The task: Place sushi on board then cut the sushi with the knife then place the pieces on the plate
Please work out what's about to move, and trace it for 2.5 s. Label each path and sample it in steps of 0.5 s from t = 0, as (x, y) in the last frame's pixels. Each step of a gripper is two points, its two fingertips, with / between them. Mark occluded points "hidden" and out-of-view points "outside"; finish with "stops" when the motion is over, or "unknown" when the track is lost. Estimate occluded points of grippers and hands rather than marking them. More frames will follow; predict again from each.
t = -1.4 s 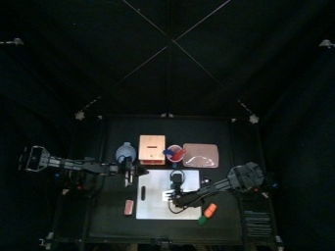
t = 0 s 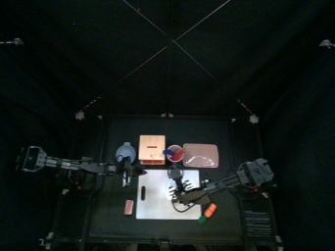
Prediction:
robot's right gripper: (175, 185)/(186, 179) (184, 163)/(193, 154) (186, 150)/(192, 140) (181, 151)/(185, 142) (179, 155)/(184, 147) (180, 158)/(184, 150)

